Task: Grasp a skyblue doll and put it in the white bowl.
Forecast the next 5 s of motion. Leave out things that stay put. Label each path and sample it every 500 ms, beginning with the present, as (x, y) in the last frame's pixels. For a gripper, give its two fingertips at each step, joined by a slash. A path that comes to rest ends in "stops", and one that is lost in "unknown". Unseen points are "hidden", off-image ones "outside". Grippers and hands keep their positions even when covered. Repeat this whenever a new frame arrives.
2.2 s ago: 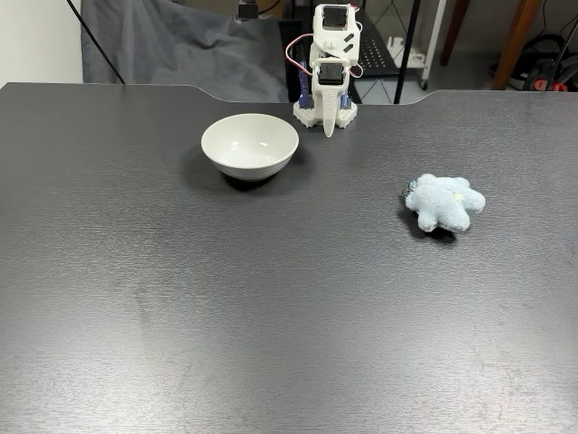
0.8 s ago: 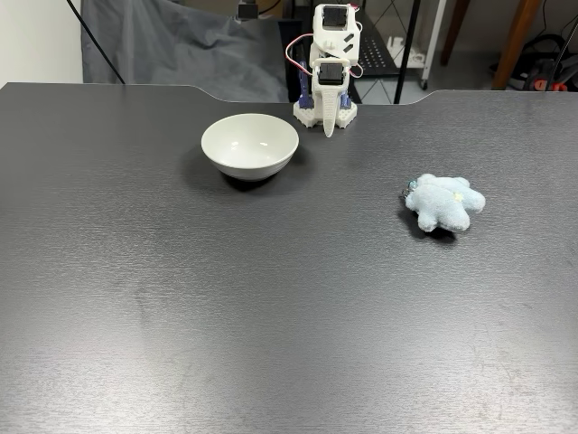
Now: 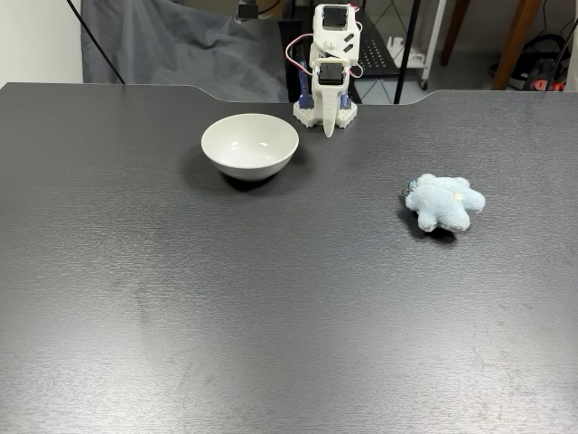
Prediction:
gripper: (327, 137)/(327, 137) (327, 137)/(327, 137) (347, 89)/(347, 89) outside (371, 112)/(371, 112) (412, 113)/(412, 113) (458, 100)/(458, 100) (450, 160)/(450, 160) (442, 168)/(492, 181) (413, 178)/(467, 194) (408, 173)/(462, 188)

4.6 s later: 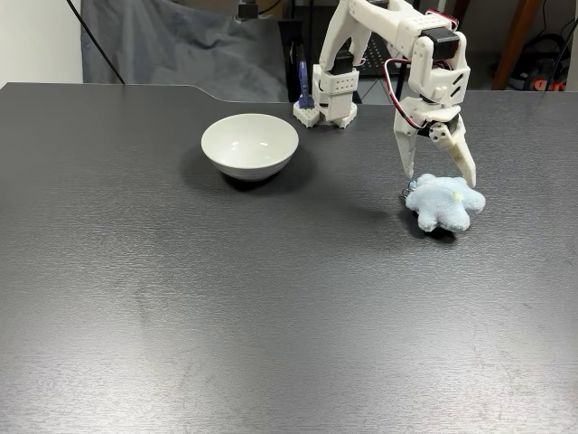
sky-blue plush doll: (444, 203) (444, 203) (444, 203) (450, 198) (452, 198) (452, 198) (423, 181) (350, 135) (278, 90) (240, 69) (254, 85)
gripper: (413, 176)/(467, 192) (408, 173)/(462, 188) (409, 173)/(463, 188) (421, 192)/(475, 206) (425, 203)/(480, 216) (433, 207)/(459, 212) (456, 176)/(480, 177) (333, 114)/(342, 117) (233, 86)/(223, 89) (250, 75)/(242, 77) (266, 96)/(258, 102)

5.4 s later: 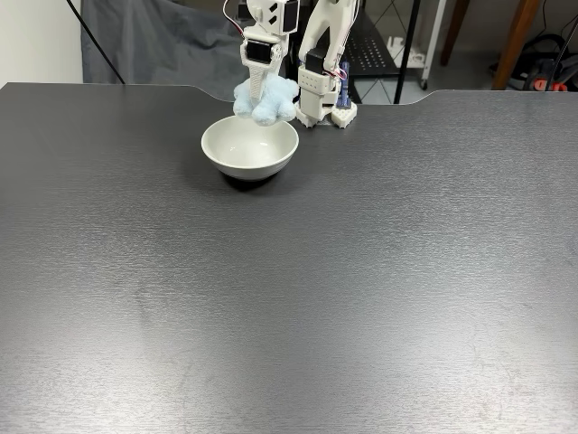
sky-blue plush doll: (266, 99) (257, 118) (244, 146) stops
gripper: (267, 102)/(259, 110) (267, 100)/(248, 117) (267, 98)/(244, 119) (257, 36)/(239, 3) outside outside (335, 66)/(335, 66) (329, 128)/(329, 128) (329, 135)/(329, 135) stops

